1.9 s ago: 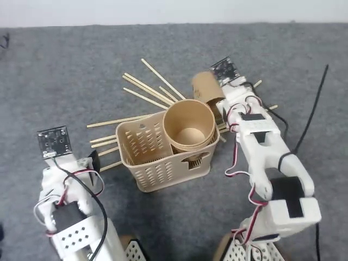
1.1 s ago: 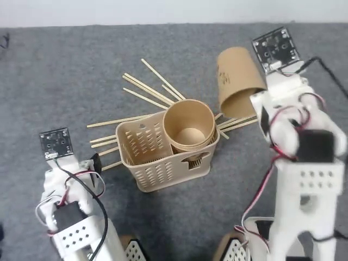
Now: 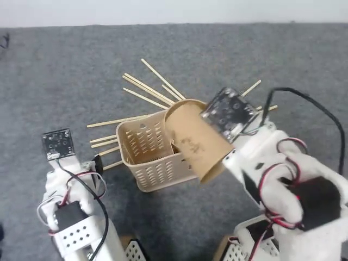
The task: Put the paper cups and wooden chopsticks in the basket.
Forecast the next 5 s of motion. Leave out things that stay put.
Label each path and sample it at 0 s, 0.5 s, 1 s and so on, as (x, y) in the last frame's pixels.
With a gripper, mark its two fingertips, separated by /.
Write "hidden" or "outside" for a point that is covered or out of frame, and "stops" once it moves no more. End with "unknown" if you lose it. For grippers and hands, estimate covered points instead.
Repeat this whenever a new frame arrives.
brown paper cup: (198, 141) (196, 142) (195, 141) (193, 127) (189, 120) (190, 122) stops
right gripper: (215, 139)/(221, 134) (213, 140)/(219, 134) (211, 137)/(216, 131) (205, 117)/(210, 111) (191, 108)/(204, 100) (193, 113)/(208, 102) (196, 110)/(208, 102) (202, 106)/(215, 99) (205, 103)/(219, 97) (207, 100)/(222, 93) (234, 87)/(249, 79)

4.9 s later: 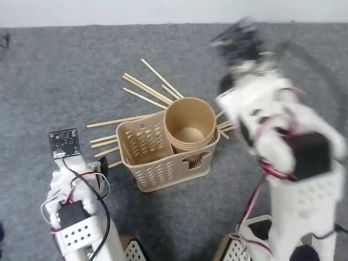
wooden chopstick: (195, 111) (195, 111) (195, 111) (195, 111) (195, 111) (196, 109) (199, 101) (201, 94) (202, 91) stops
wooden chopstick: (227, 108) (227, 108) (227, 108) (227, 108) (227, 108) (227, 105) (228, 96) stops
wooden chopstick: (221, 125) (221, 125) (221, 125) (221, 125) (221, 125) (222, 123) (232, 115) (255, 97) (267, 74) (269, 81) (238, 114)
wooden chopstick: (234, 123) (234, 123) (234, 123) (234, 123) (234, 122) (235, 120) (245, 116) (270, 100) (288, 83) (294, 88) (262, 110)
wooden chopstick: (224, 130) (224, 130) (224, 130) (224, 130) (224, 129) (226, 125) (230, 123) stops
right gripper: (222, 87)/(237, 79) (283, 87)/(298, 77) (266, 115)/(270, 98) (251, 127)/(250, 109) (241, 128)/(239, 114) (241, 123)/(240, 117) (256, 120)/(256, 114) (286, 105)/(287, 99) (308, 89)/(310, 81) (311, 92)/(311, 83) (271, 108)/(269, 99)

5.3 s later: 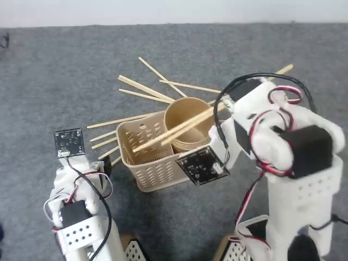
wooden chopstick: (204, 115) (175, 126) (147, 137) (131, 142) (134, 139) (137, 137) stops
wooden chopstick: (227, 105) (230, 126) (233, 148) (236, 169) (238, 190) (239, 211) (240, 215) (240, 215) (240, 215) (240, 215) (239, 212)
right gripper: (238, 101)/(235, 95) (240, 103)/(233, 92) (241, 105)/(231, 89) (243, 117)/(235, 99) (247, 144)/(249, 129) (251, 171)/(264, 160) (252, 183)/(267, 172) (254, 189)/(265, 178) (255, 193)/(258, 182) (256, 197)/(251, 187) (258, 198)/(251, 188)

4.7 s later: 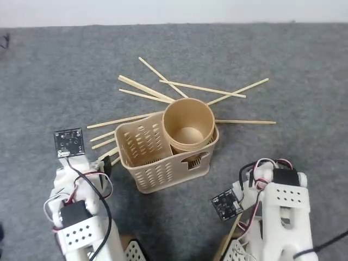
wooden chopstick: (240, 215) (239, 209) (237, 203) (243, 172) (216, 106) (167, 95) (114, 97) (143, 125) (159, 134) stops
right gripper: (257, 199)/(248, 188) (259, 197)/(253, 188) (261, 194)/(257, 188) (273, 164)/(270, 157) (255, 119)/(257, 110) (202, 118)/(206, 110) (142, 128)/(147, 121) (136, 131)/(151, 117) (225, 89)/(244, 82) (250, 99)/(263, 89) (253, 124)/(258, 108)

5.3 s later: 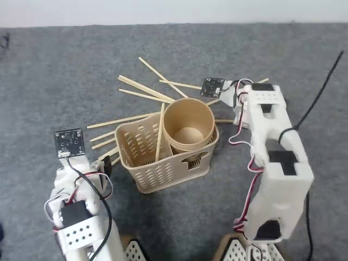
wooden chopstick: (231, 122) (231, 122) (231, 121) (231, 120) (246, 92) (219, 45) (126, 84) hidden hidden hidden hidden
right gripper: (245, 128)/(247, 112) (245, 127)/(246, 113) (238, 125)/(239, 114) (238, 124)/(239, 118) (259, 104)/(262, 98) (233, 74)/(239, 70) (140, 113)/(148, 104) (127, 121)/(140, 109) (122, 128)/(139, 113) (149, 128)/(167, 115) (177, 128)/(194, 118)

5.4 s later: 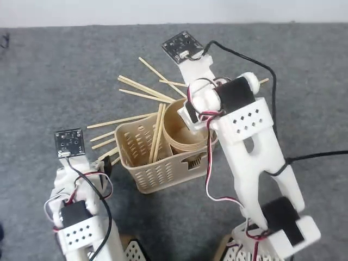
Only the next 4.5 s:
brown paper cup: (189, 123) (210, 115) (244, 110) (252, 108) stops
stack of paper cups: (188, 127) (208, 119) (242, 114) (251, 112) stops
beige plastic basket: (166, 150) (183, 137) (217, 130) (225, 129) stops
wooden chopstick: (159, 135) (178, 121) (211, 114) (219, 112) stops
wooden chopstick: (156, 135) (174, 120) (208, 113) (216, 111) stops
left gripper: (85, 163)/(108, 156) (85, 163)/(108, 156) (85, 163)/(108, 156) (83, 160)/(106, 152) (82, 143)/(110, 143) (101, 130)/(126, 149) (119, 123)/(138, 145) (127, 125)/(145, 149) (130, 124)/(144, 146) (137, 124)/(146, 140)
right gripper: (199, 128)/(216, 120) (225, 118)/(239, 111) (259, 114)/(273, 108) (268, 107)/(284, 101) (304, 106)/(322, 105) (329, 126)/(344, 132) (315, 148)/(329, 156) (299, 151)/(314, 159) (294, 151)/(309, 158) (294, 151)/(309, 158)

